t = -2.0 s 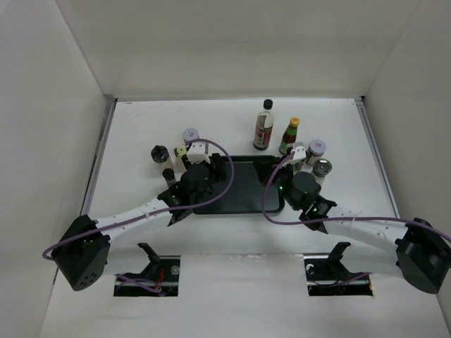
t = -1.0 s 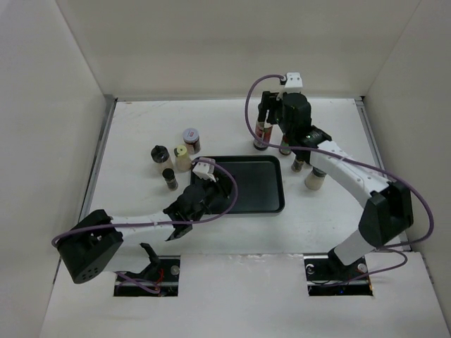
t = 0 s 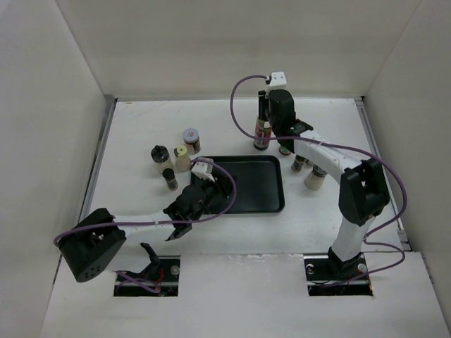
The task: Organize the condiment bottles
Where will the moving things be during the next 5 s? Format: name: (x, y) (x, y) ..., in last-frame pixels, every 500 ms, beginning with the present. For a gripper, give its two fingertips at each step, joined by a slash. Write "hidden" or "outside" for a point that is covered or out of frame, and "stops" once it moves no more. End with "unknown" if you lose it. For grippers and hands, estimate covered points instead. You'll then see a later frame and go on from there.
tall clear bottle with red label: (264, 127) (262, 122) (244, 143) (236, 149) stops
green-label sauce bottle with yellow cap: (289, 137) (289, 137) (289, 137) (289, 137) (289, 137) (289, 137) (289, 137) (285, 139) (276, 143) (267, 147) (258, 152)
robot's left gripper: (229, 174)/(235, 175) (223, 173)/(230, 174) (209, 170)/(222, 170) stops
robot's right gripper: (262, 104)/(270, 103) (260, 101)/(269, 100) (239, 114)/(248, 112) (232, 128)/(240, 126) (226, 126)/(242, 122) (271, 108)/(274, 108) (288, 120)/(302, 122) (290, 121)/(299, 122) (291, 121)/(300, 121) (276, 120)/(286, 119) (256, 136)/(265, 135)

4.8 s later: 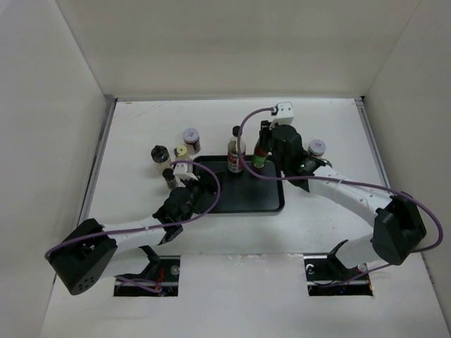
small black-capped spice jar: hidden (299, 161) hidden (299, 161) (299, 161) (299, 161) (287, 158) (270, 155) hidden (268, 159) (268, 159)
robot's right gripper: (262, 130)/(271, 129) (251, 139)/(260, 138) (254, 134)/(271, 133) (294, 146)/(306, 148) (295, 147)/(311, 150) (297, 151)/(306, 153) (287, 142)/(298, 143) (268, 148)/(278, 148) (264, 152)/(277, 152) (285, 144)/(289, 145) (322, 158)/(343, 168)

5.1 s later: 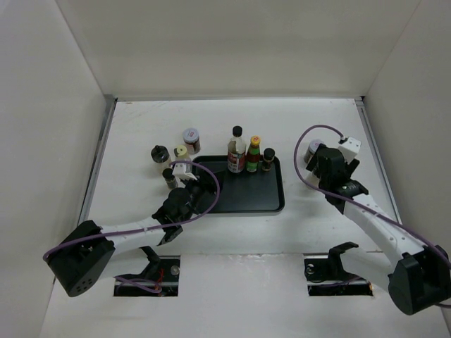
glass shaker with shiny dark lid: (318, 175) (318, 175) (289, 176) (260, 174) (249, 173) stops
white-lidded sauce jar: (315, 152) (315, 152) hidden (315, 152) (315, 152) hidden hidden hidden (312, 153) (296, 162) (274, 172)
robot's right gripper: (317, 160)/(338, 170) (314, 164)/(330, 170) (281, 163)/(299, 164) (251, 165)/(268, 164) (243, 165)/(259, 163) (278, 150)/(282, 151) (314, 145)/(332, 153) (309, 144)/(327, 150) (309, 144)/(325, 149) (290, 151)/(307, 154) (265, 166)/(281, 166)

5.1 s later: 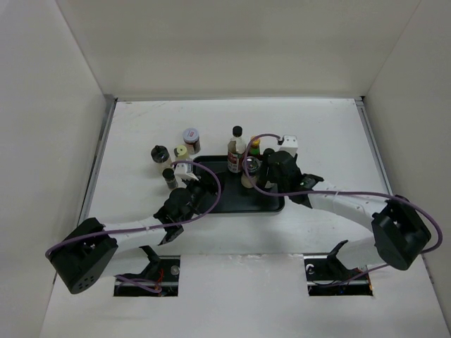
white-lidded sauce jar: (192, 141) (192, 141) (192, 141) (192, 141) (192, 141) (192, 141) (192, 141) (194, 142) hidden (212, 163) hidden
robot's left gripper: (213, 171)/(225, 171) (213, 171)/(225, 171) (208, 166)/(213, 166) (173, 129)/(189, 122) (182, 133)/(201, 132) (180, 137)/(199, 136) (184, 138)/(198, 137) (188, 131)/(203, 131) (197, 144)/(212, 145) (203, 158)/(219, 159) (207, 161)/(222, 162)
robot's right gripper: (263, 167)/(279, 168) (261, 167)/(279, 168) (284, 153)/(286, 154) (283, 155)/(297, 160) (278, 161)/(294, 165) (277, 162)/(292, 166) stops

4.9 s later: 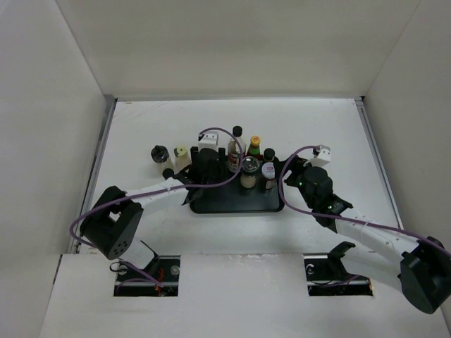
robot's left gripper: (206, 161)/(221, 162) (201, 158)/(223, 158) (180, 160)/(194, 158) (157, 178)/(175, 172) (160, 176)/(175, 171) (163, 174)/(173, 171) (178, 163)/(189, 161) (190, 162)/(201, 161) (192, 160)/(202, 159) (189, 159)/(205, 157) (171, 151)/(187, 147)

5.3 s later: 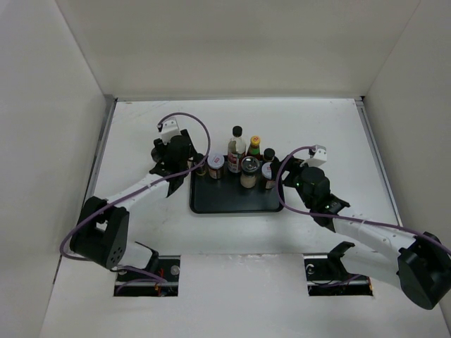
robot's left gripper: (170, 148)/(185, 144) (174, 151)/(185, 148) (178, 143)/(191, 139) (173, 155)/(187, 153) (209, 174)/(223, 175) (221, 178)/(233, 179) (216, 172)/(236, 174) (176, 155)/(196, 150) (155, 159)/(174, 151) (149, 157)/(168, 148) (150, 156)/(164, 148)

